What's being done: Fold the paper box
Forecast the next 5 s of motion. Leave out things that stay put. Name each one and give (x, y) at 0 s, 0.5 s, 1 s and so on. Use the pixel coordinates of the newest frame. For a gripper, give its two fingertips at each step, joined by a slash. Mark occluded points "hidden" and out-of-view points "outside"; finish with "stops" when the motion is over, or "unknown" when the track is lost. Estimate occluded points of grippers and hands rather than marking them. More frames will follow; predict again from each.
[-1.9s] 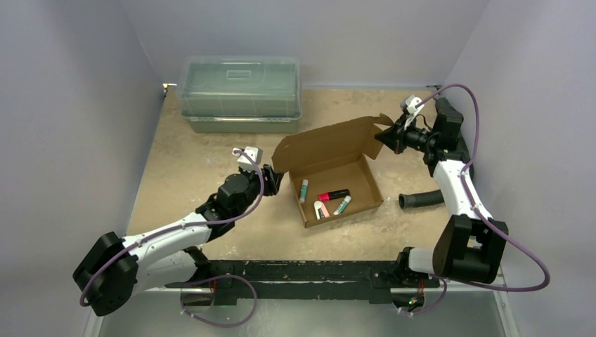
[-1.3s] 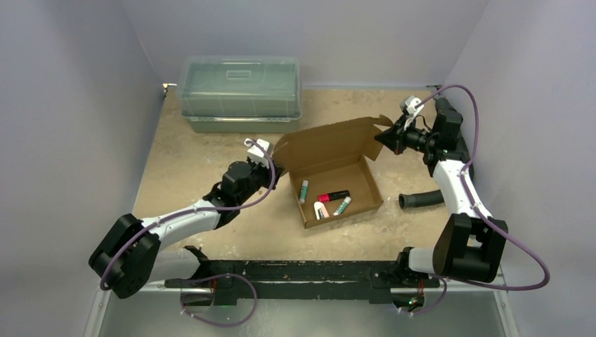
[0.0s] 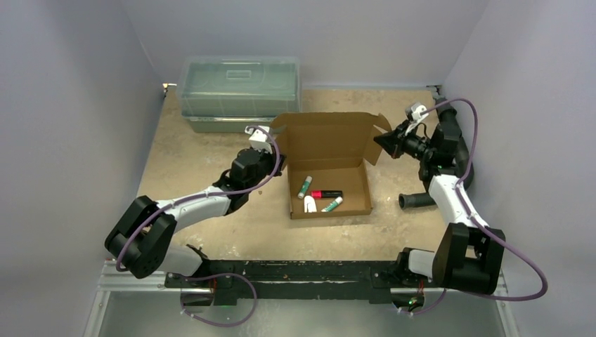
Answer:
brown cardboard box: (330, 164) (329, 165) (329, 166) (329, 167) (329, 170) (329, 170) (328, 171) (329, 172) (331, 175) stops
robot's left gripper: (284, 155)/(285, 156) (284, 156)/(285, 156) (286, 158)/(287, 158) (287, 161)/(288, 161) (287, 163)/(288, 163) (287, 163)/(288, 163) (287, 164)/(288, 164) (288, 165)/(289, 165) (288, 166)/(289, 166) stops
robot's right gripper: (374, 138)/(375, 137) (370, 140)/(373, 138) (369, 141)/(372, 139) (368, 145)/(371, 142) (369, 146)/(372, 145) (369, 148)/(371, 147) (367, 149)/(370, 147) (365, 153)/(369, 150) (366, 156)/(370, 154) stops

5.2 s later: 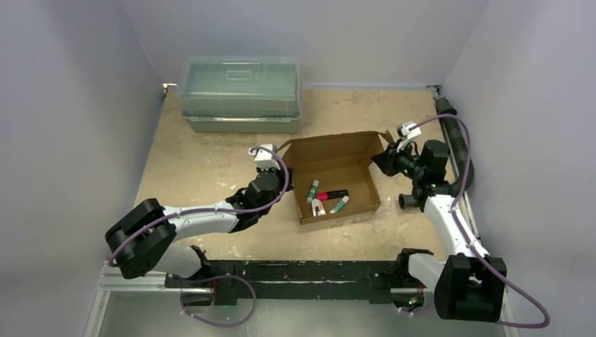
robot's left gripper: (292, 168)/(293, 168) (293, 171)/(295, 171) (299, 180)/(304, 180) (297, 185)/(303, 185) (278, 186)/(293, 190) (288, 127)/(314, 148) (334, 138)/(348, 161) (335, 143)/(342, 155) (337, 136)/(344, 148) (339, 147)/(342, 153) (338, 149)/(338, 150)

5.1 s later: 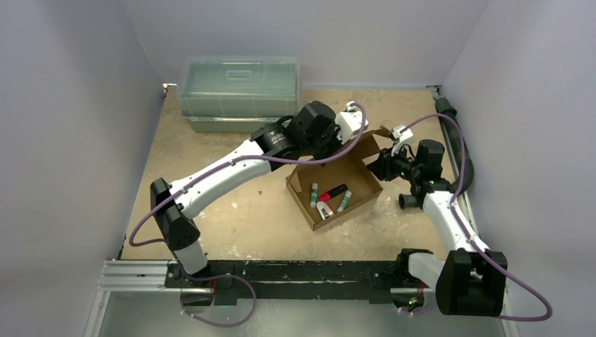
green and white glue stick: (345, 201) (341, 199) (339, 196) (336, 195) (333, 195) (332, 195) hidden hidden hidden hidden hidden
robot's left gripper: (336, 150)/(336, 151) (334, 149)/(335, 150) (335, 158)/(336, 158) (339, 172)/(339, 172) (338, 181)/(338, 182) (338, 188)/(339, 189) (334, 198)/(344, 205) (335, 192)/(346, 201) (268, 178)/(287, 181) (262, 176)/(282, 176) (266, 163)/(285, 165)
robot's right gripper: (367, 165)/(374, 162) (370, 172)/(381, 160) (374, 174)/(385, 161) (378, 169)/(390, 157) (380, 168)/(392, 157) (380, 168)/(393, 157) (380, 169)/(392, 157) (380, 171)/(392, 159) (364, 206)/(368, 177) (355, 214)/(349, 185) (359, 189)/(363, 171)

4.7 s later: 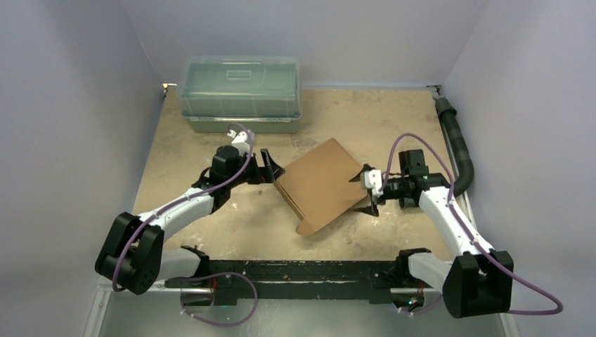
brown cardboard box: (326, 186) (326, 186) (326, 186) (324, 190) (327, 197) (331, 201) (332, 201) stops
robot's left gripper: (264, 170)/(283, 170) (267, 164)/(286, 168) (278, 159)/(296, 165) (281, 168)/(292, 169) (286, 188)/(296, 187) (291, 193)/(301, 192) (289, 194)/(304, 192) (284, 196)/(301, 194) (283, 199)/(300, 197) (281, 200)/(297, 197) (284, 203)/(299, 199)
robot's right gripper: (351, 209)/(349, 181) (368, 177)/(371, 173) (375, 177)/(378, 178) (375, 181)/(380, 185) (366, 188)/(371, 194) (362, 190)/(365, 194) (362, 190)/(363, 192) (364, 191)/(366, 194) (369, 191)/(371, 195) (373, 191)/(373, 192) (374, 191)/(374, 192)

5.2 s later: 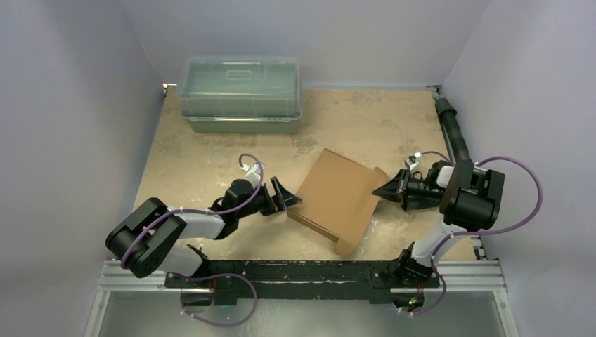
robot's left gripper: (285, 204)/(300, 200) (287, 205)/(302, 200) (290, 203)/(304, 198) (292, 202)/(306, 197) (292, 201)/(306, 196) (292, 199)/(307, 194) (291, 198)/(306, 193) (292, 197)/(306, 193) (294, 200)/(308, 195) (300, 200)/(313, 194) (309, 205)/(319, 198)
robot's right gripper: (374, 192)/(375, 192) (376, 190)/(376, 191) (375, 187)/(376, 187) (376, 185)/(376, 185) (375, 180)/(379, 185) (365, 177)/(368, 184) (364, 177)/(365, 182) (367, 177)/(368, 181) stops

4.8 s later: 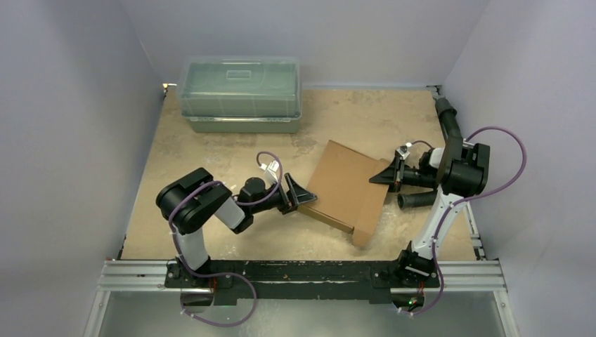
brown cardboard box: (346, 192) (346, 192) (346, 193) (342, 187) (330, 175) (324, 174) (317, 157) (314, 147) (323, 144) (330, 143) (341, 151)
robot's left gripper: (306, 203)/(317, 197) (315, 205)/(323, 198) (318, 206)/(323, 200) (312, 206)/(317, 200) (299, 190)/(303, 187) (289, 187)/(298, 185) (282, 163)/(295, 166) (279, 153)/(294, 159) (291, 150)/(305, 162) (296, 152)/(309, 166) (303, 166)/(314, 182)
robot's right gripper: (370, 180)/(370, 183) (371, 180)/(370, 184) (371, 180)/(371, 185) (373, 178)/(373, 184) (375, 174)/(375, 178) (381, 167)/(386, 165) (372, 169)/(376, 166) (348, 157)/(348, 157) (342, 151)/(342, 151) (342, 152)/(342, 152) (340, 156)/(340, 156)

